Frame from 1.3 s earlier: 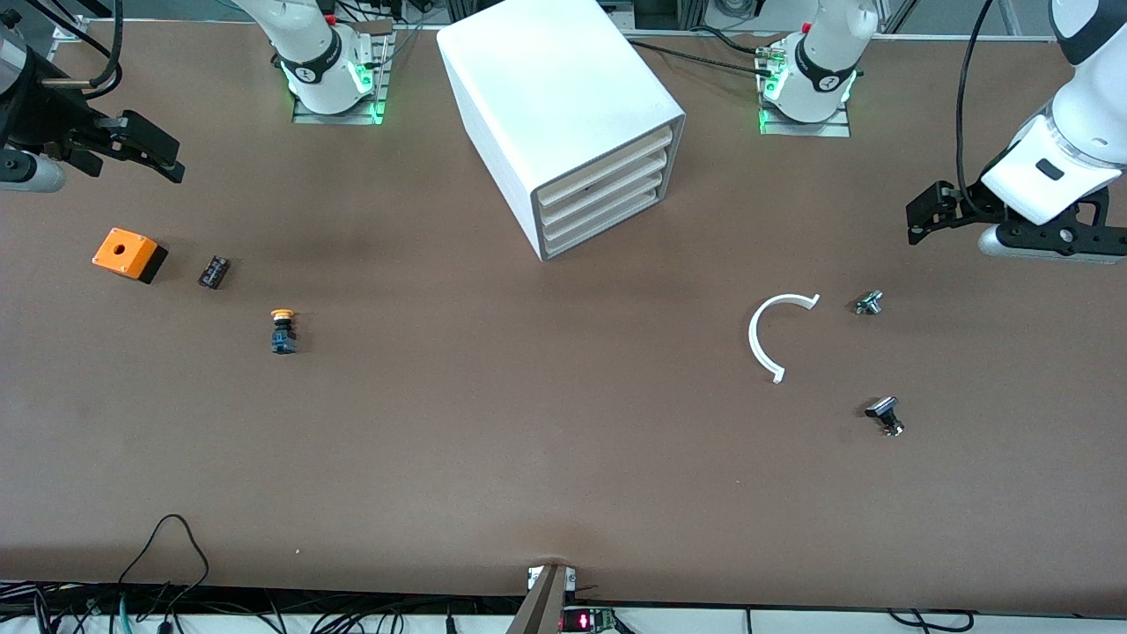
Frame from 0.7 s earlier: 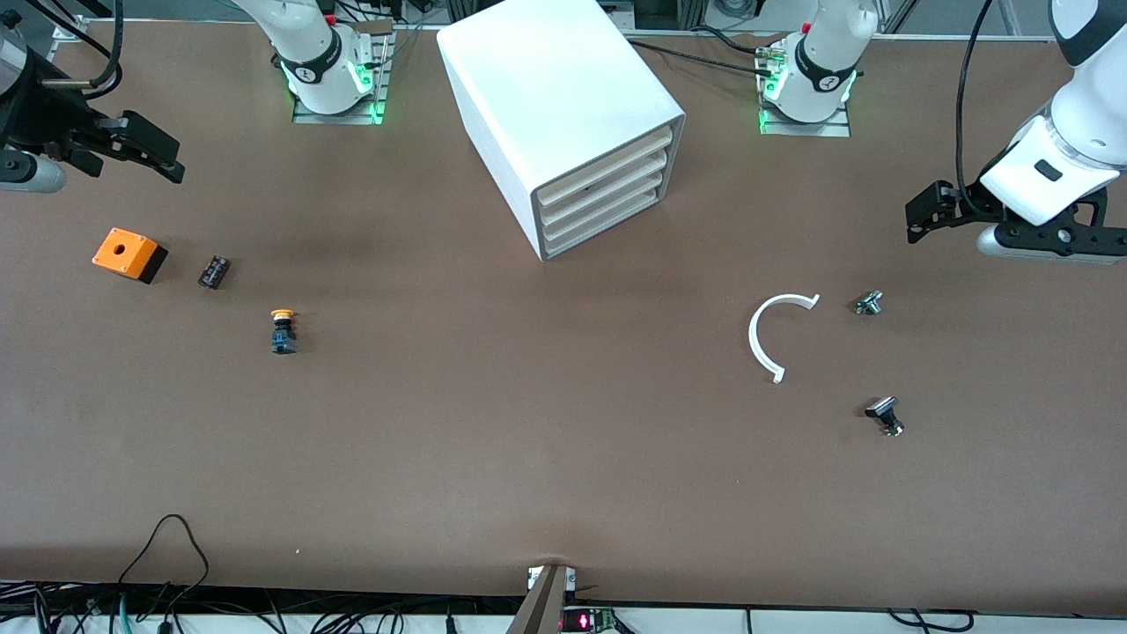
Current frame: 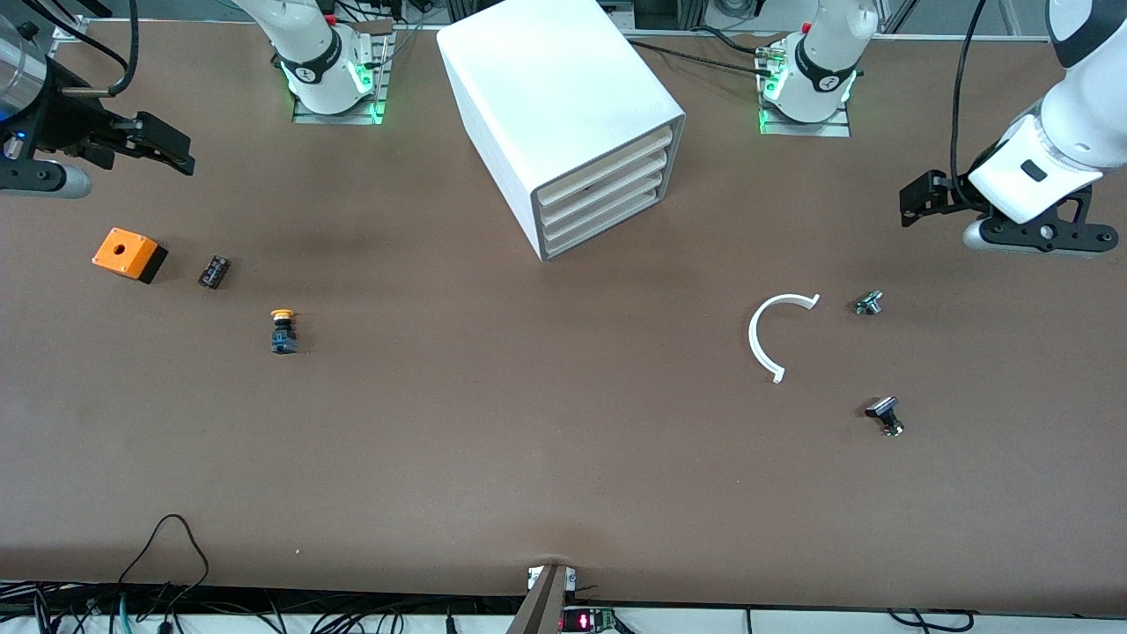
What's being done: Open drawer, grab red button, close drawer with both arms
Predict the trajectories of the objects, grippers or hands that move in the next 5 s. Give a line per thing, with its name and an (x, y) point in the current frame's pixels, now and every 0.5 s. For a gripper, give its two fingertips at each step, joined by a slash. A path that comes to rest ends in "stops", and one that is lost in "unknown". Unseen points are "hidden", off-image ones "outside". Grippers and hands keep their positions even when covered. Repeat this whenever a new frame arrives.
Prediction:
white drawer: (578, 143) (578, 143) (578, 143) (578, 143) (578, 143) (578, 143) (578, 143) (579, 145) (592, 167) (617, 208) (627, 225)
red push button: hidden hidden hidden hidden hidden hidden hidden hidden (607, 196) (635, 236) (644, 254)
robot's left gripper: (904, 219)/(973, 225) (835, 157)/(889, 178) (770, 181)/(790, 216) (691, 205)/(690, 233) (646, 191)/(644, 215) (637, 177)/(635, 196) (628, 169)/(627, 181) (626, 171)/(625, 175) (641, 198)/(641, 202) (677, 247)/(677, 251) (680, 259)/(680, 263)
robot's right gripper: (116, 163)/(189, 169) (168, 207)/(235, 209) (211, 229)/(275, 234) (256, 238)/(318, 248) (290, 245)/(352, 254) (293, 245)/(355, 254) (290, 247)/(352, 257) (288, 248)/(350, 258) (321, 259)/(381, 274) (419, 289)/(474, 308) (511, 299)/(563, 318)

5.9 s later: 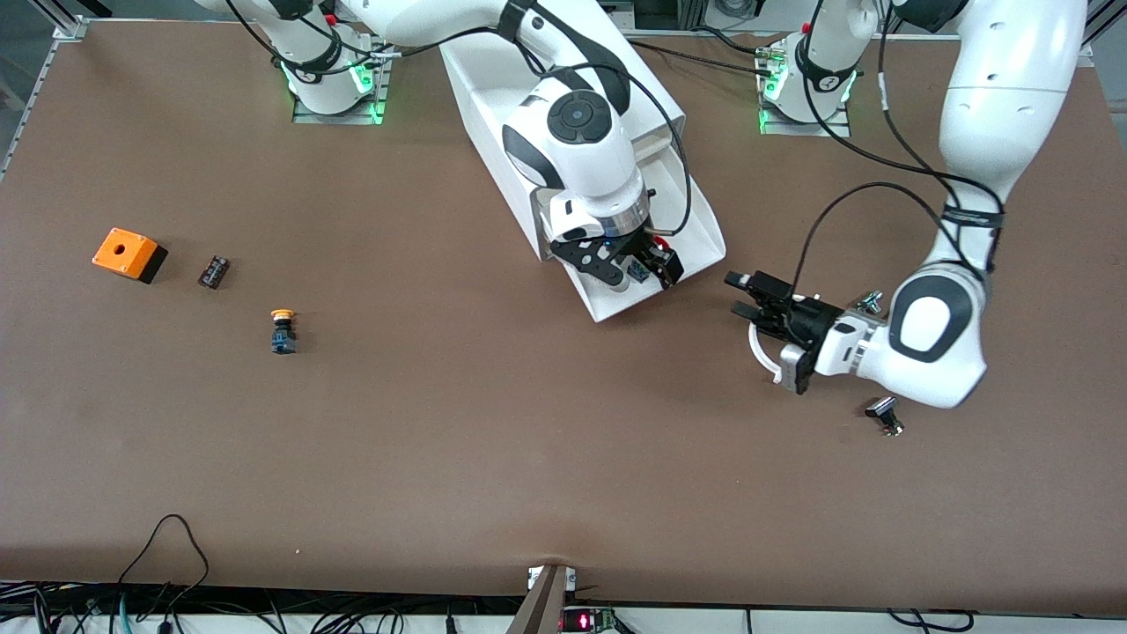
white drawer: (629, 227) (629, 227) (629, 227) (629, 227) (629, 227) (629, 227) (629, 227) (619, 211) (605, 188) (591, 167) (580, 147)
red push button: (646, 257) (646, 257) (646, 257) (631, 261) (547, 281) (463, 301) (390, 331) (350, 352) stops
robot's left gripper: (724, 277)/(729, 304) (776, 290)/(804, 316) (773, 312)/(822, 330) (781, 326)/(831, 339) (778, 336)/(831, 340) (731, 353)/(780, 341) (656, 334)/(699, 313) (632, 297)/(674, 276) (614, 256)/(656, 238) (595, 234)/(637, 218) (584, 217)/(627, 201)
robot's right gripper: (622, 262)/(665, 284) (632, 256)/(672, 279) (640, 260)/(660, 272) (636, 256)/(654, 266) (575, 268)/(596, 279) (449, 304)/(474, 309) (368, 338)/(391, 337) (334, 363)/(354, 360) (326, 358)/(347, 355) (290, 362)/(337, 357) (216, 333)/(273, 328)

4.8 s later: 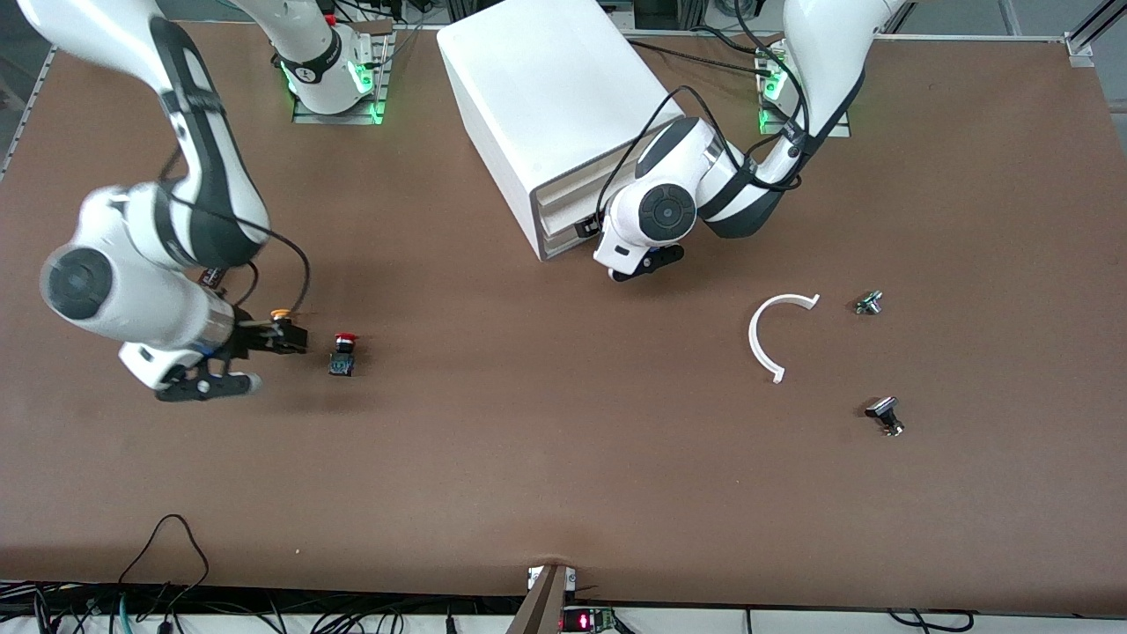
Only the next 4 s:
robot's left gripper: (588, 223)/(630, 207) (580, 209)/(623, 194) (583, 213)/(626, 198) (649, 250)/(699, 242) (737, 286)/(794, 286) (811, 285)/(878, 293) (885, 281)/(957, 293) (909, 252)/(984, 260) (915, 235)/(989, 242)
robot's right gripper: (245, 352)/(298, 347) (183, 289)/(244, 284) (148, 235)/(214, 241) (125, 192)/(198, 199) (96, 156)/(172, 164) (92, 160)/(168, 168) (86, 163)/(163, 167) (86, 161)/(162, 169) (101, 189)/(175, 196)

